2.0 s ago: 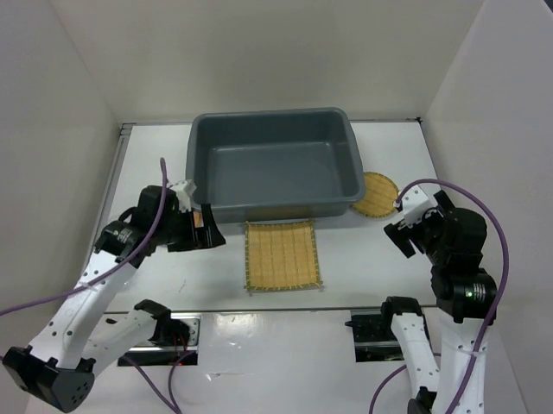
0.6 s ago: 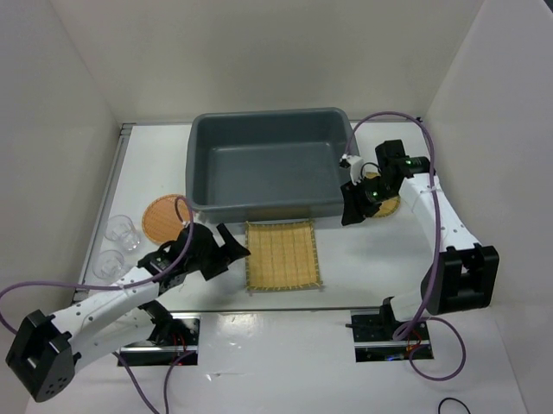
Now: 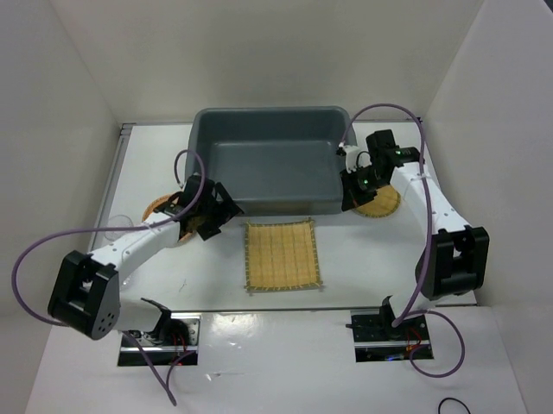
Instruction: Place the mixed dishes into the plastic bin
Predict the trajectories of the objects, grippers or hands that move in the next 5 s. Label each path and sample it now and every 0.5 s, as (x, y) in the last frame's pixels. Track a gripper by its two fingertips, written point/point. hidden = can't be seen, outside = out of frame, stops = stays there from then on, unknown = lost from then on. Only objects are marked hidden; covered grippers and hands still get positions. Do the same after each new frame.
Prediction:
grey plastic bin: (271, 160) (271, 146) (269, 140) stops
square bamboo tray: (282, 255) (282, 255) (282, 255) (282, 255) (288, 253) (300, 250) (304, 248) (312, 248) (322, 245) (312, 215) (300, 132)
robot's left gripper: (220, 229)/(241, 212) (225, 214)/(246, 198) (230, 203)/(252, 188) (241, 249)/(264, 238) (244, 266)/(267, 256) (271, 260)/(289, 252) (274, 260)/(292, 253) (282, 264)/(291, 260) (299, 261)/(299, 261) (289, 232)/(289, 232) (275, 132)/(275, 132)
robot's right gripper: (342, 209)/(342, 209) (337, 202)/(337, 202) (336, 181)/(336, 181) (330, 206)/(347, 200) (325, 223)/(337, 218) (315, 237)/(327, 233) (323, 245)/(323, 245) (323, 243)/(323, 243) (323, 233)/(323, 233) (370, 195)/(370, 195) (376, 197)/(376, 197)

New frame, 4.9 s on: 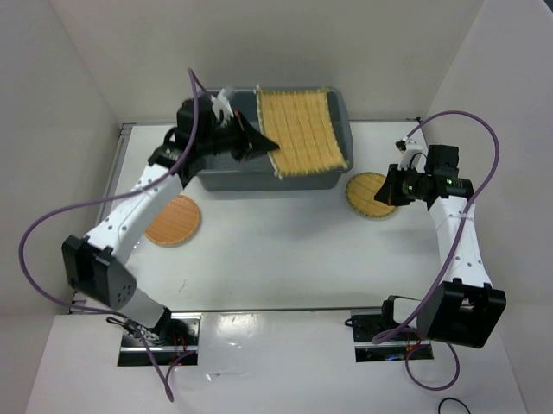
square bamboo tray: (301, 133) (294, 127) (291, 136) (299, 146) (297, 153) stops
round yellow bamboo plate: (372, 194) (372, 194) (372, 194) (372, 194) (372, 194) (372, 194) (372, 194) (371, 192) (377, 186) (341, 128) (302, 133)
robot's left gripper: (278, 147)/(278, 147) (275, 132)/(275, 132) (275, 142)/(275, 142) (283, 155)/(287, 151) (269, 164)/(285, 149) (242, 143)/(263, 131) (274, 125)/(301, 119) (276, 137)/(304, 131) (238, 110)/(270, 102) (176, 123)/(212, 113) (140, 186)/(168, 167)
robot's right gripper: (375, 197)/(375, 197) (377, 197)/(377, 197) (376, 197)/(376, 197) (374, 198)/(383, 197) (387, 198)/(412, 203) (400, 211)/(421, 222) (384, 202)/(395, 215) (380, 206)/(380, 206) (402, 191)/(402, 192) (356, 115)/(357, 115) (314, 142)/(315, 142)

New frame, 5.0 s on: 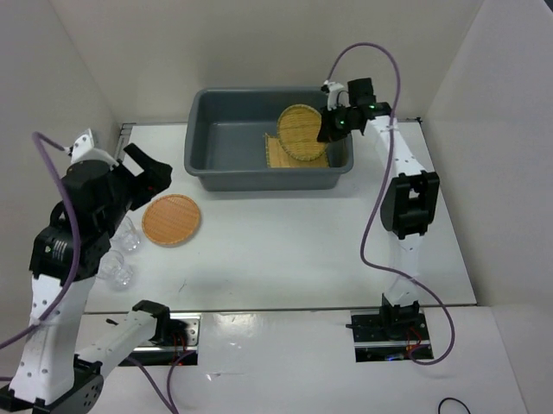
round yellow bamboo plate: (302, 132) (302, 141) (301, 146) (299, 154) stops
round orange woven plate: (171, 219) (171, 219) (171, 219) (171, 219) (171, 219) (171, 219) (171, 219) (171, 219) (173, 209) (183, 207) (203, 212)
robot's left gripper: (141, 183)/(170, 165) (135, 205)/(160, 183) (153, 203)/(178, 183) (172, 206)/(197, 189) (191, 236)/(203, 211) (182, 251)/(182, 224) (178, 258)/(176, 232) (178, 245)/(172, 220) (185, 235)/(182, 223) (186, 223)/(186, 223) (194, 224)/(194, 224)
robot's right gripper: (319, 139)/(319, 138) (314, 149)/(316, 148) (314, 152)/(325, 147) (318, 149)/(337, 140) (362, 185)/(390, 180) (372, 206)/(401, 203) stops

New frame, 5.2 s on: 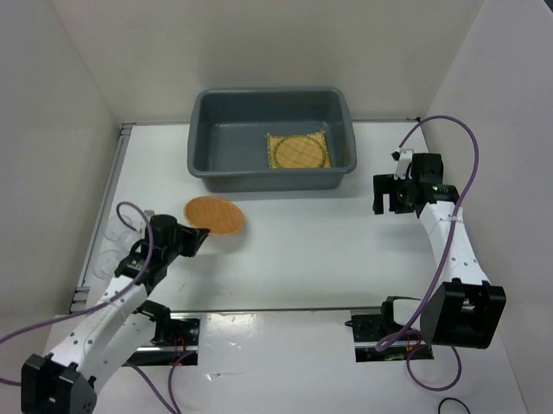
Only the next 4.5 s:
round orange woven plate: (213, 215) (277, 161) (298, 133) (305, 146) (306, 150) stops
robot's left gripper: (207, 230)/(207, 230) (246, 152)/(246, 152) (288, 90)/(288, 90) (283, 133)/(283, 133) (278, 147)/(284, 141) (220, 102)/(241, 84) (100, 139)/(123, 115) (118, 209)/(137, 185) (125, 217)/(142, 194) (135, 214)/(137, 210)
robot's right gripper: (375, 207)/(403, 205) (375, 207)/(404, 205) (378, 206)/(407, 205) (380, 206)/(409, 204) (380, 206)/(410, 205) (380, 206)/(410, 204) (377, 207)/(406, 206) (391, 210)/(421, 209) (396, 212)/(427, 210) (397, 211)/(429, 210)

